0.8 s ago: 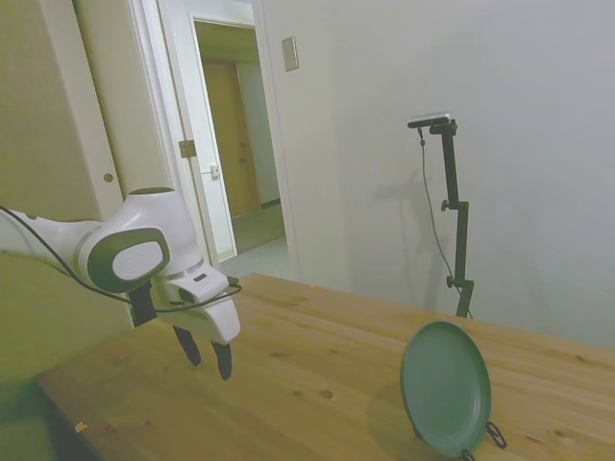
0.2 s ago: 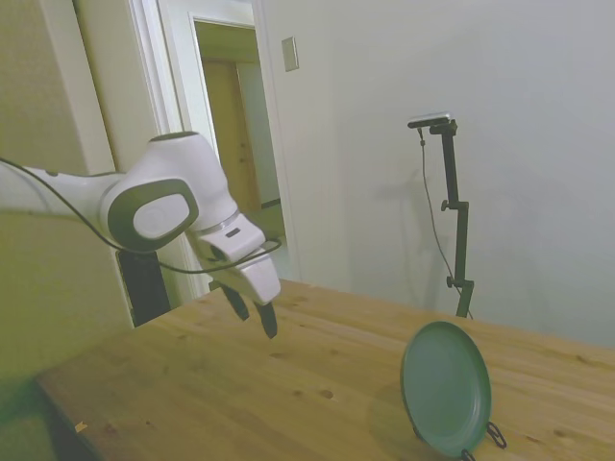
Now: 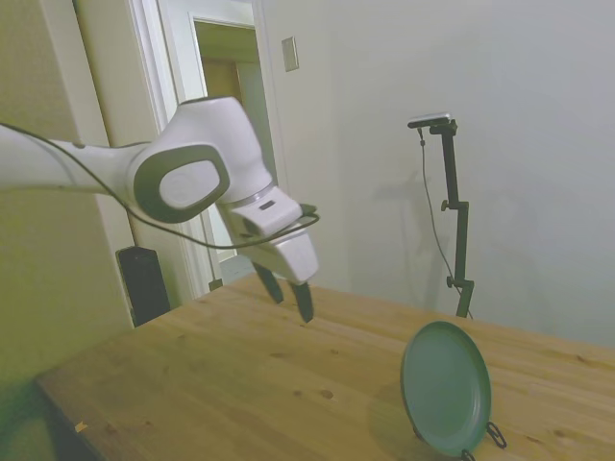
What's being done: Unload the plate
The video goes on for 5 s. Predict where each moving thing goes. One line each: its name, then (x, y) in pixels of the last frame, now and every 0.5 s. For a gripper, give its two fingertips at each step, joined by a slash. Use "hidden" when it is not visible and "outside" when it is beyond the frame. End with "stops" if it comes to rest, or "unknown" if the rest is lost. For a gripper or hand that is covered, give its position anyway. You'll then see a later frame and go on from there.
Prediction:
green plate: (446, 389) (446, 389) (446, 389) (446, 389) (446, 389) (446, 389) (446, 389) (448, 390) (453, 386) (452, 362) (417, 303)
gripper: (308, 318)/(281, 301) (374, 308)/(341, 290) (431, 311)/(384, 285) (462, 346)/(408, 314) (452, 365)/(403, 333) (432, 366)/(387, 333) (427, 363)/(392, 338) (423, 363)/(404, 348) (416, 352)/(416, 351) (420, 321)/(420, 321) (381, 254)/(381, 254)

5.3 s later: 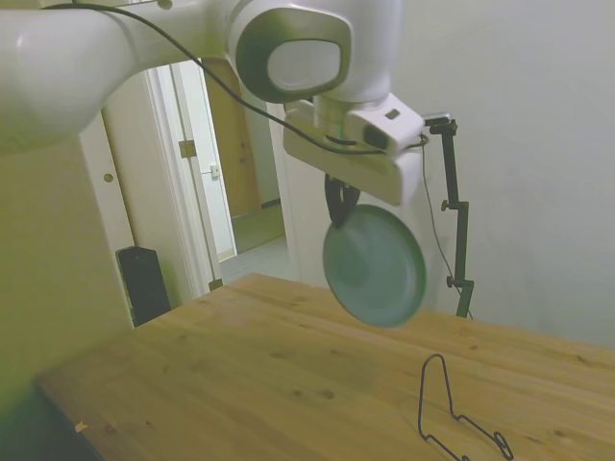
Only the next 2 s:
green plate: (375, 265) (342, 284) (359, 315) (376, 346) (386, 365)
gripper: (336, 221)/(336, 221) (321, 247)/(321, 247) (351, 315)/(351, 315) (368, 343)/(368, 343) (371, 339)/(371, 339)

